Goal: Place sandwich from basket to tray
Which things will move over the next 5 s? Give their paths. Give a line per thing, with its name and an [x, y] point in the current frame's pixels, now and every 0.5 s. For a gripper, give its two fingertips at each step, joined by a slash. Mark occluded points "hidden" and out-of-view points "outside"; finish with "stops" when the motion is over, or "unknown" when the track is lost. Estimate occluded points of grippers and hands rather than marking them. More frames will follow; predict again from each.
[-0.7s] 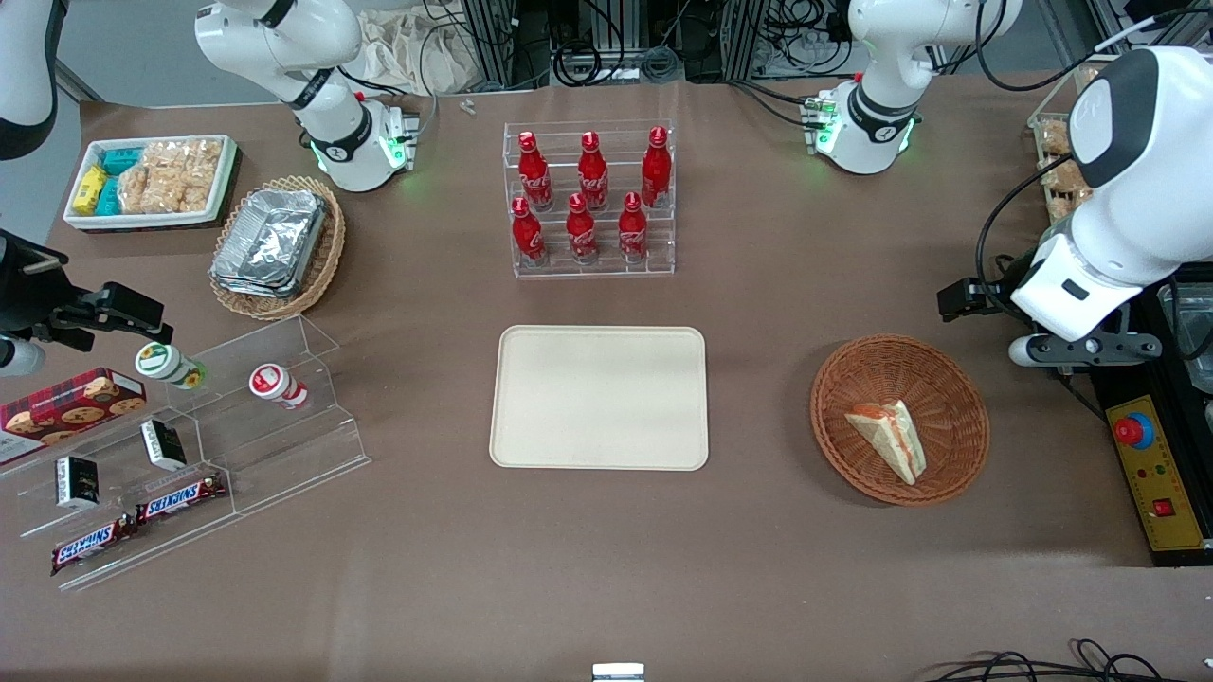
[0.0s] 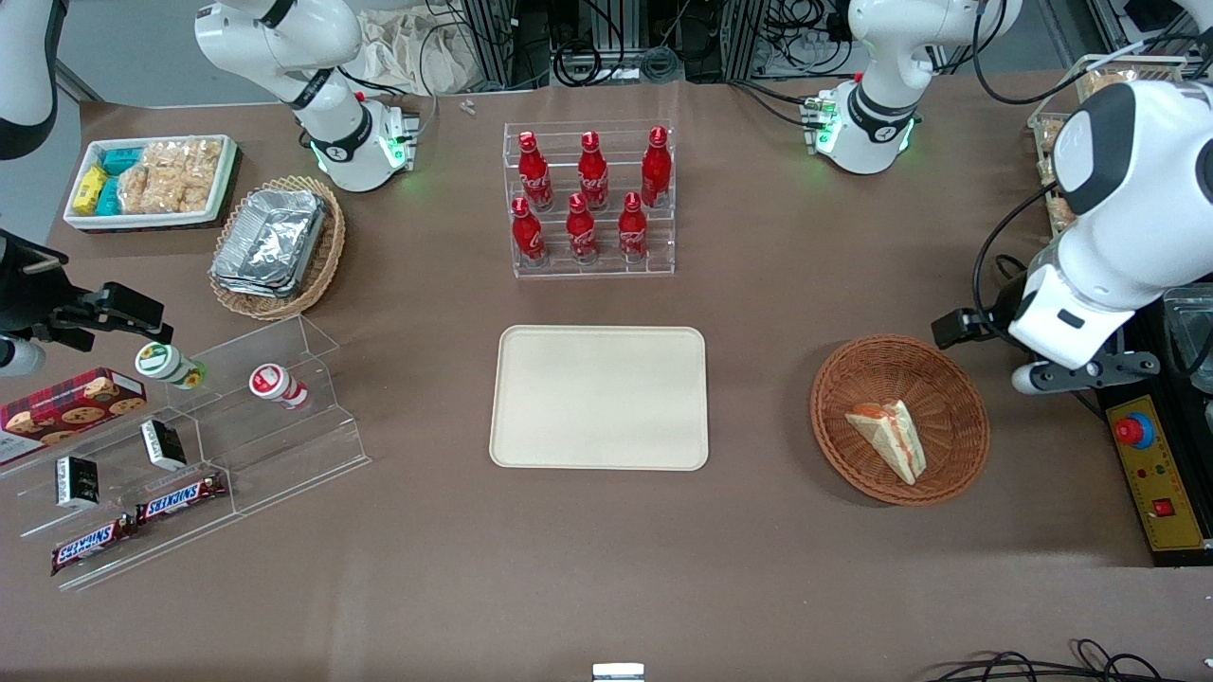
triangular sandwich: [889, 438] [889, 438] [889, 438] [889, 438] [889, 438] [889, 438] [889, 438] [889, 436] [902, 426] [876, 407] [809, 386]
gripper: [942, 352]/[1009, 343] [897, 397]/[951, 373] [881, 429]/[932, 405] [879, 439]/[928, 415] [874, 442]/[921, 418] [874, 442]/[919, 418] [872, 444]/[909, 421] [884, 438]/[895, 431] [901, 429]/[911, 423] [909, 413]/[920, 410] [804, 363]/[816, 362]

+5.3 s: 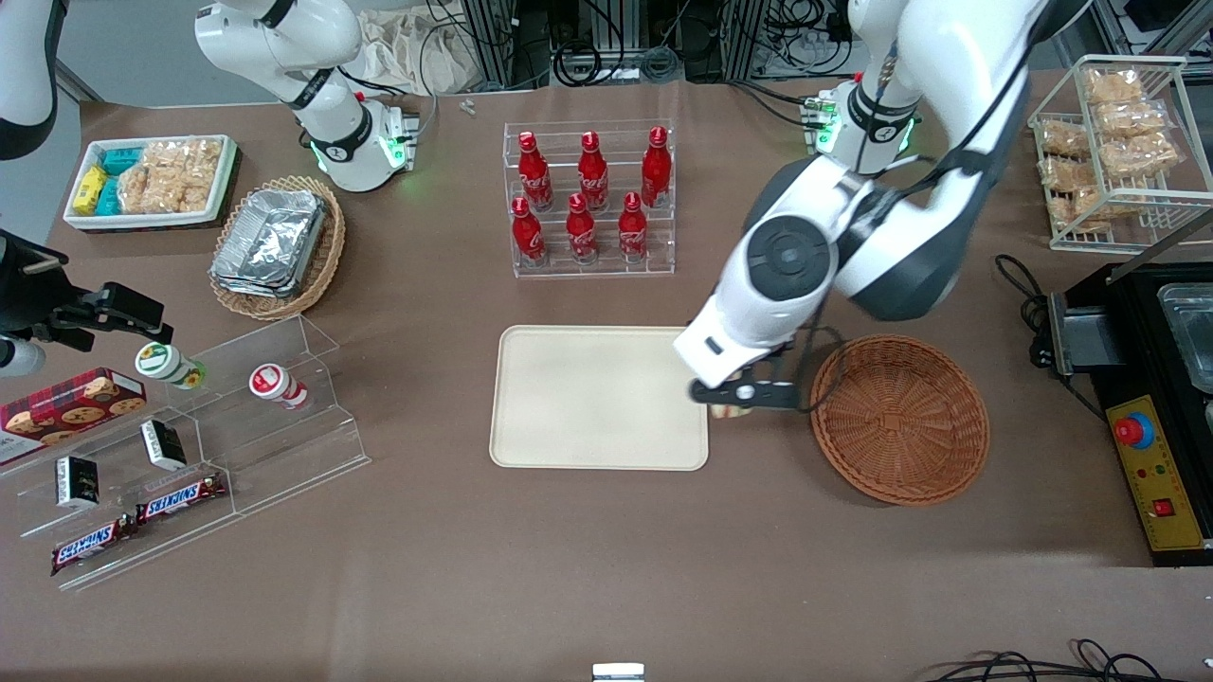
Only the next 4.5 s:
triangular sandwich: [724, 379] hidden [673, 402] stops
gripper: [727, 356]/[739, 357] [668, 394]/[678, 395] [670, 392]/[680, 393] [664, 389]/[673, 391] [659, 390]/[683, 393] [664, 402]/[717, 405] [741, 373]/[804, 369] [813, 359]/[879, 353] [929, 335]/[998, 332] [932, 299]/[1005, 297]

